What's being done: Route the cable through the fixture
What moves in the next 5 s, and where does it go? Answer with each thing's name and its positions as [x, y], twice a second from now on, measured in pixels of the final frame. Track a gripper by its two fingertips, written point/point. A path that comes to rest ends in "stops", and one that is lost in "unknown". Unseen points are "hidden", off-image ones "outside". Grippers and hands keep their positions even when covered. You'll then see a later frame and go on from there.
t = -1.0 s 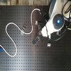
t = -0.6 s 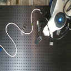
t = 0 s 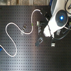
white cable: [30, 30] [30, 30] [30, 30] [30, 30] [30, 30] [31, 30] [31, 30] [31, 29] stops
robot's right gripper: [50, 27]/[51, 26] [55, 27]/[56, 26] [57, 29]/[57, 29] [56, 29]/[57, 29] [53, 32]/[54, 32] [59, 30]/[59, 30] [63, 25]/[63, 25] [59, 20]/[60, 20] [60, 19]/[60, 19] [60, 20]/[60, 20] [57, 21]/[57, 21]

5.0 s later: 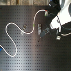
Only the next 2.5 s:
robot's right gripper: [57, 21]/[57, 21] [55, 21]/[56, 20] [54, 22]/[54, 21] [53, 23]/[53, 22] [52, 24]/[52, 24] [49, 25]/[50, 25]

